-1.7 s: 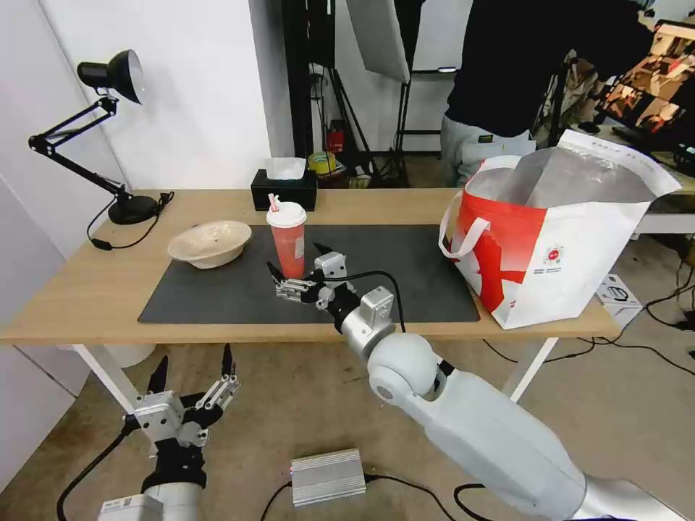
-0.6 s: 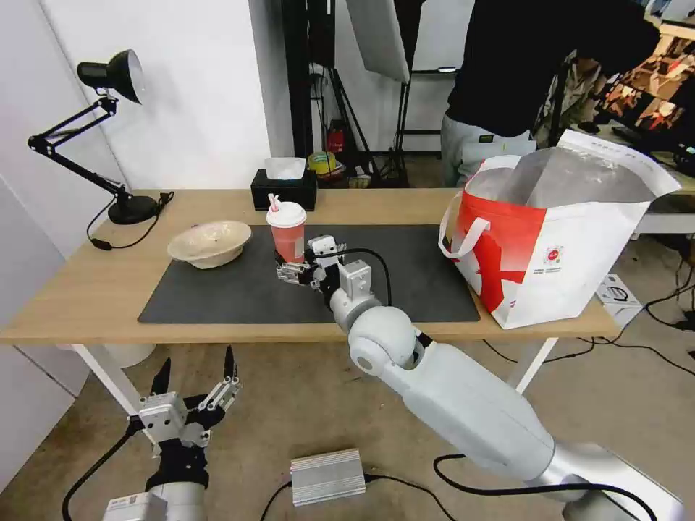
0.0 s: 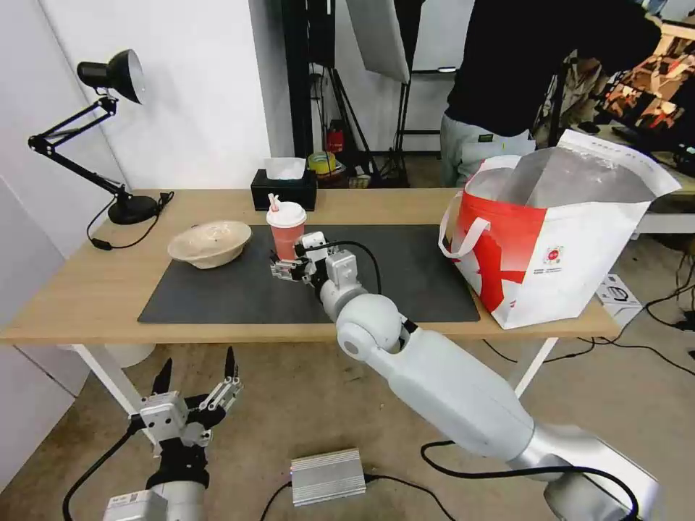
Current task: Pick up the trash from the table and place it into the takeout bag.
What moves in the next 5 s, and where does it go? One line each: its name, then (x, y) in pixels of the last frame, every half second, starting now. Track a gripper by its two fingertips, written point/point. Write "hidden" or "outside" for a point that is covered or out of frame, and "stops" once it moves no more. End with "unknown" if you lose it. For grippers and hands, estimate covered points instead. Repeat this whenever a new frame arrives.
red cup with white lid and straw: (288, 237) (288, 237) (288, 237) (288, 237) (288, 237) (288, 237) (289, 237) (290, 237) (304, 223) (335, 201) (366, 174)
robot's right gripper: (314, 237)/(271, 251) (306, 237)/(264, 249) (306, 235)/(264, 247) (312, 236)/(271, 247) (306, 234)/(266, 244) (307, 233)/(267, 242) (307, 229)/(268, 238) (298, 235)/(280, 239) (300, 221)/(298, 222) (329, 200)/(327, 201) (363, 173)/(361, 173)

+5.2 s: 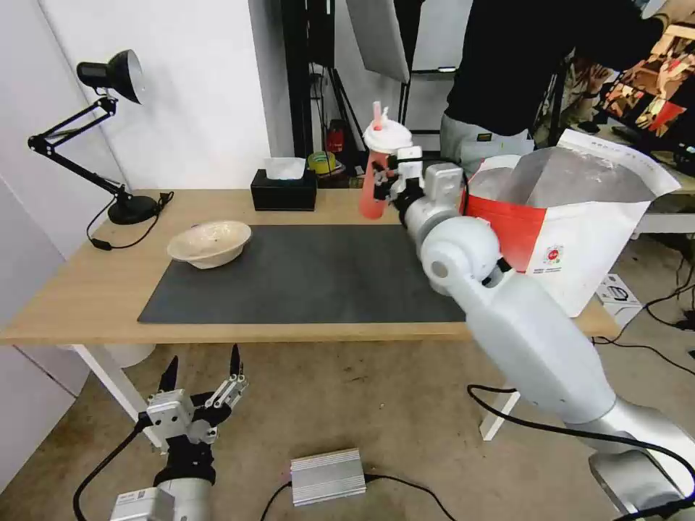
red cup with white lid and straw: (381, 165) (431, 145) (471, 122) (501, 95) (521, 110) (538, 124) (550, 131) (551, 144) (553, 160) (554, 172) (554, 182)
robot's right gripper: (378, 163)/(376, 163) (429, 144)/(426, 144) (466, 117)/(464, 117) (496, 94)/(494, 94) (517, 110)/(515, 110) (537, 124)/(534, 124) (548, 133)/(546, 134) (545, 147)/(543, 148) (547, 160)/(545, 162) (549, 169)/(547, 170) (542, 178)/(540, 179)

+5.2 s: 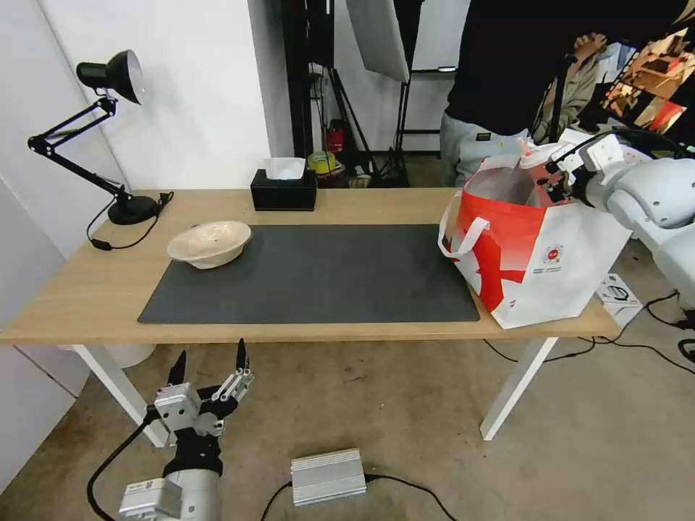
red cup with white lid and straw: (555, 187) (551, 195) (548, 204) hidden hidden hidden hidden hidden hidden hidden hidden
robot's left gripper: (183, 356)/(243, 342) (181, 355)/(241, 341) (180, 354)/(240, 340) (181, 354)/(241, 339) (180, 353)/(240, 339) (177, 354)/(238, 339) (170, 354)/(233, 339) (166, 352)/(230, 337) stops
robot's right gripper: (552, 174)/(540, 182) (564, 163)/(529, 187) (570, 156)/(525, 186) (565, 155)/(522, 186) (563, 156)/(520, 187) (570, 146)/(521, 175) (566, 107)/(503, 130) (550, 147)/(486, 154) (525, 205)/(462, 207) (513, 256)/(452, 257) (491, 298)/(430, 304)

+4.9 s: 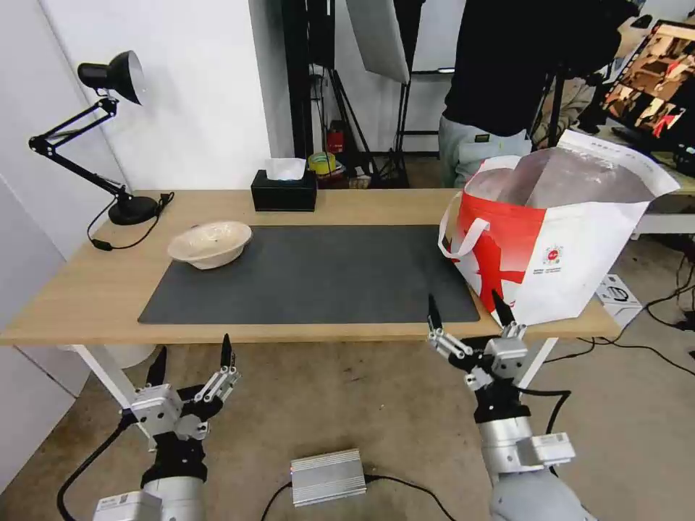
robot's left gripper: (163, 353)/(228, 338) (167, 355)/(231, 340) (167, 355)/(231, 339) (162, 355)/(227, 339) (141, 342)/(202, 319) (137, 343)/(179, 309) (109, 324)/(134, 281) (103, 296)/(122, 250) (113, 290)/(133, 244) (134, 285)/(154, 241) (144, 281)/(163, 239)
robot's right gripper: (493, 292)/(432, 297) (491, 328)/(431, 332) (494, 340)/(434, 343) stops

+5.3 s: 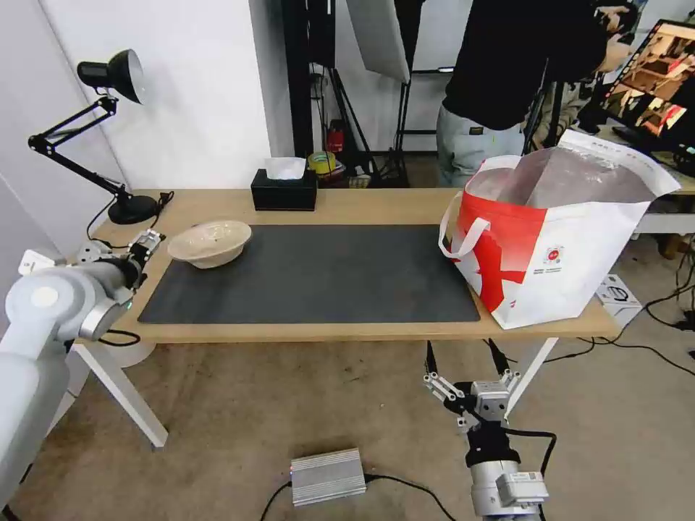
beige paper bowl: (210, 244) (210, 244) (210, 244) (210, 244) (210, 244) (210, 244) (213, 242) (217, 239) (224, 232) (238, 209) (274, 152)
robot's left gripper: (144, 275)/(163, 234) (160, 274)/(178, 234) (182, 276)/(200, 238) (191, 273)/(209, 237) (193, 270)/(210, 234) (194, 264)/(211, 229) (196, 262)/(210, 233) (201, 255)/(206, 246) (210, 251)/(210, 251) (215, 218)/(215, 218) (248, 158)/(248, 157)

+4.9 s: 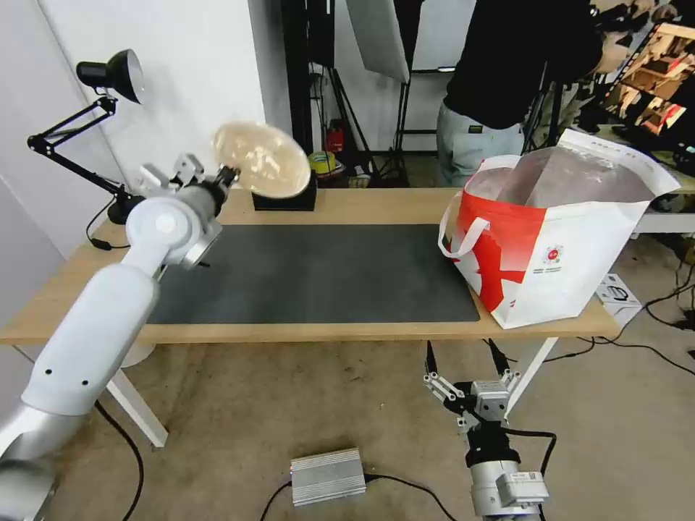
beige paper bowl: (262, 160) (325, 123) (393, 102) (448, 90) (495, 115) (517, 141) (508, 156) (513, 161) (520, 161) hidden hidden
robot's left gripper: (241, 166)/(241, 166) (308, 132)/(308, 132) (372, 107)/(372, 106) (420, 101)/(421, 101) (465, 125)/(465, 124) (482, 144)/(483, 144) (474, 160)/(474, 160) (479, 163)/(479, 163) (491, 153)/(499, 155) (482, 146)/(516, 157) (462, 146)/(511, 160)

